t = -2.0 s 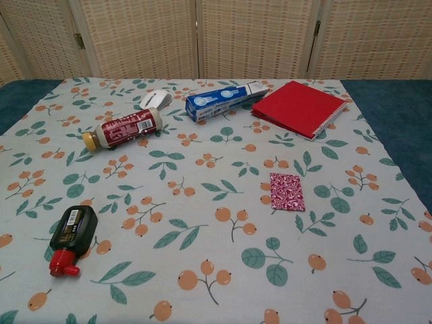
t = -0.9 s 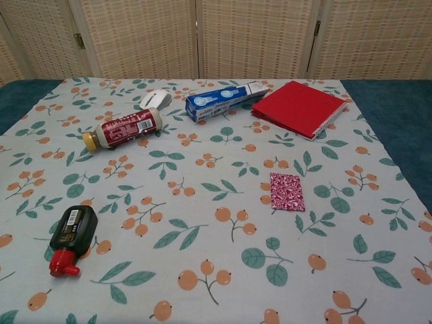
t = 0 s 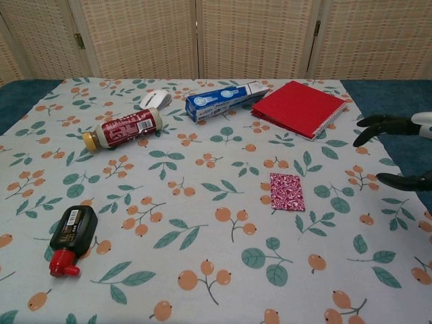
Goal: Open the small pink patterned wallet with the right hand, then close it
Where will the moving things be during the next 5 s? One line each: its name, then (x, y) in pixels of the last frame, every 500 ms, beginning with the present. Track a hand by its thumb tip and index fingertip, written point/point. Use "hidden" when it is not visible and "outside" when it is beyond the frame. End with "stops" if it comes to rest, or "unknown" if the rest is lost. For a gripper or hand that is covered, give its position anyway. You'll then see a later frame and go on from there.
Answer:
pink patterned card (top): (288, 192) (288, 192) (288, 192) (288, 192) (299, 192) (324, 194) (324, 194) (330, 194) (351, 194) (362, 194) (362, 194)
pink patterned card (middle): hidden hidden hidden hidden (292, 192) (302, 193) (302, 193) (307, 193) (329, 194) (336, 195) (322, 195)
right robot hand: (377, 176)/(355, 145) (309, 187)/(302, 173) (288, 197)/(284, 183) (280, 204)/(278, 190) (294, 207)/(290, 193) (337, 200)/(333, 186) (310, 209)/(305, 194) (313, 208)/(309, 194) (336, 210)/(332, 196) (343, 210)/(339, 195) (326, 212)/(322, 197)

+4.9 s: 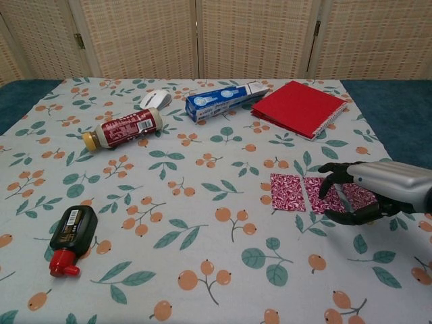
right robot hand: (325, 212)/(321, 197) (328, 210)/(324, 196) (336, 204)/(332, 189) (326, 196)/(318, 168) (313, 202)/(303, 163) (301, 205)/(294, 167) (295, 208)/(290, 170) (292, 214)/(287, 173) stops

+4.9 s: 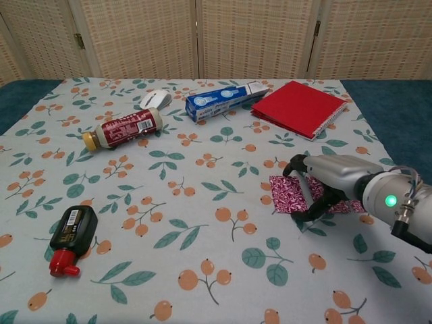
pink patterned card (bottom): (288, 194) (291, 189) (331, 183) (362, 183) (357, 186) (360, 188) (361, 192) stops
right robot hand: (292, 215)/(285, 175) (298, 205)/(290, 171) (343, 199)/(329, 166) (375, 198)/(358, 165) (370, 202)/(354, 170) (372, 206)/(354, 168) (374, 208)/(354, 167) (361, 208)/(341, 165) (342, 212)/(324, 169) (333, 215)/(319, 174) (330, 214)/(316, 176)

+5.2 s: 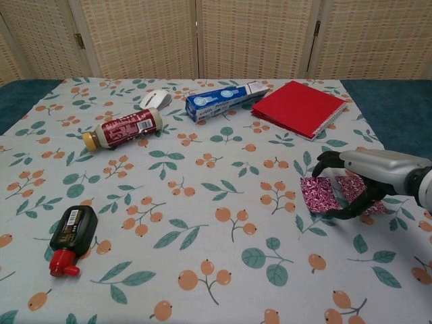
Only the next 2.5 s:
pink patterned card (middle): (320, 194) (347, 177) (358, 191) (360, 193) stops
right robot hand: (327, 213)/(314, 176) (359, 196)/(343, 158) (372, 209)/(357, 174) (372, 211)/(356, 173) (375, 207)/(357, 164) (385, 192)/(367, 144)

